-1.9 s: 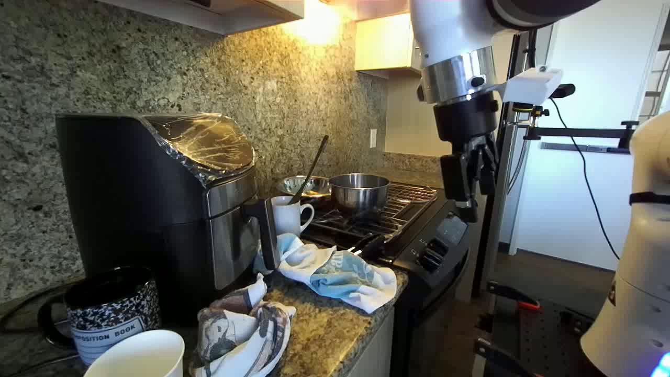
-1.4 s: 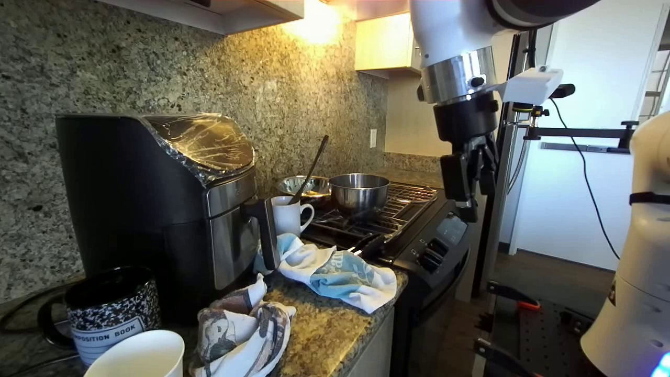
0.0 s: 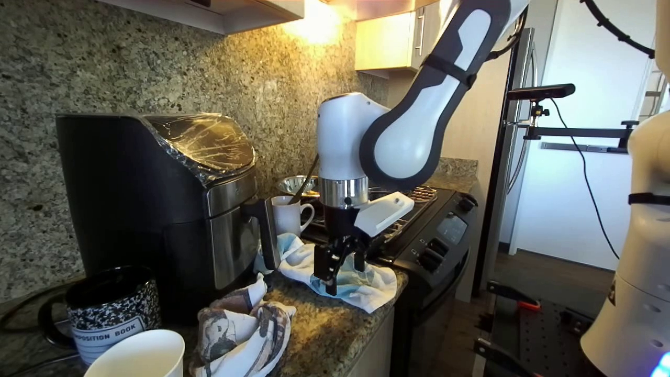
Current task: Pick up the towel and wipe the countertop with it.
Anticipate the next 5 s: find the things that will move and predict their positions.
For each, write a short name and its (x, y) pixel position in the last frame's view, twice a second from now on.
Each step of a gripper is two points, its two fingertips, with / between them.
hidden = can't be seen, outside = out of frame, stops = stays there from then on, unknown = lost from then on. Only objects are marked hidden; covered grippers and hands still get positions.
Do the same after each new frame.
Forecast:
white and blue towel: (329, 273) (329, 273) (329, 273) (328, 274) (327, 275) (329, 277) (332, 279) (331, 288) (330, 298) (329, 307) (326, 315)
gripper: (357, 270)/(332, 292) (348, 276)/(321, 296) (345, 277)/(320, 294) (338, 285)/(330, 291) (329, 282)/(327, 283) (327, 273)/(326, 274) (326, 261)/(324, 261) (323, 278)/(322, 279) (331, 315)/(329, 316) (338, 318)/(337, 319) (328, 294)/(327, 295)

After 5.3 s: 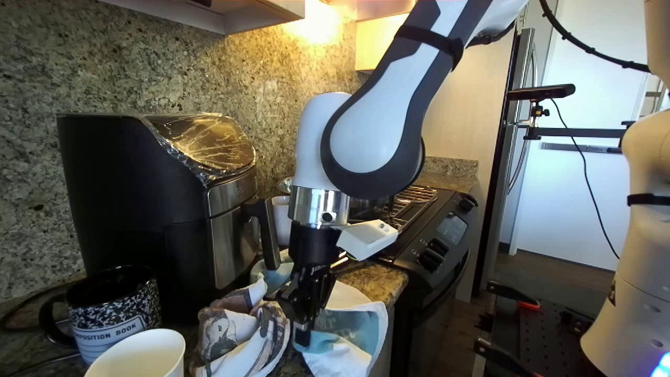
white and blue towel: (325, 320) (329, 316) (334, 301) (329, 310) (325, 326) (325, 319) (325, 321) (325, 324) (328, 324) (335, 308) (337, 294)
gripper: (305, 336)/(303, 338) (329, 339)/(328, 341) (346, 301)/(345, 302) (310, 312)/(309, 314) (309, 369)/(308, 370) (355, 322)/(353, 323) (339, 295)/(337, 296) (311, 355)/(309, 357) (340, 353)/(339, 355) (344, 305)/(343, 306) (330, 258)/(329, 259)

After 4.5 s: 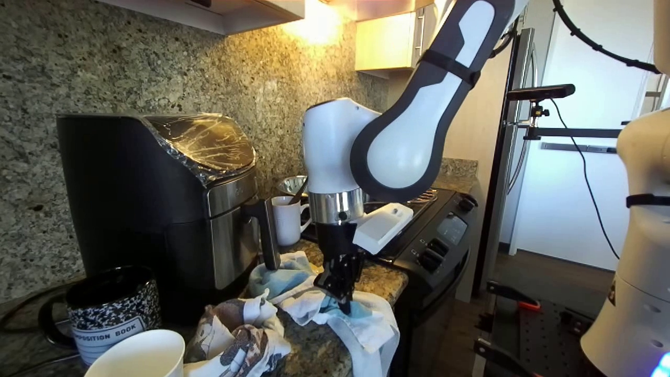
white and blue towel: (335, 309) (337, 295) (331, 277) (322, 257) (318, 253) (317, 261) stops
gripper: (345, 308)/(344, 309) (331, 261)/(330, 262) (321, 221)/(320, 221) (317, 195)/(316, 196) (329, 213)/(327, 213) (332, 235)/(331, 236) (333, 242)/(329, 243) (340, 235)/(319, 244) (345, 204)/(314, 216) (353, 180)/(323, 190) (363, 177)/(337, 185)

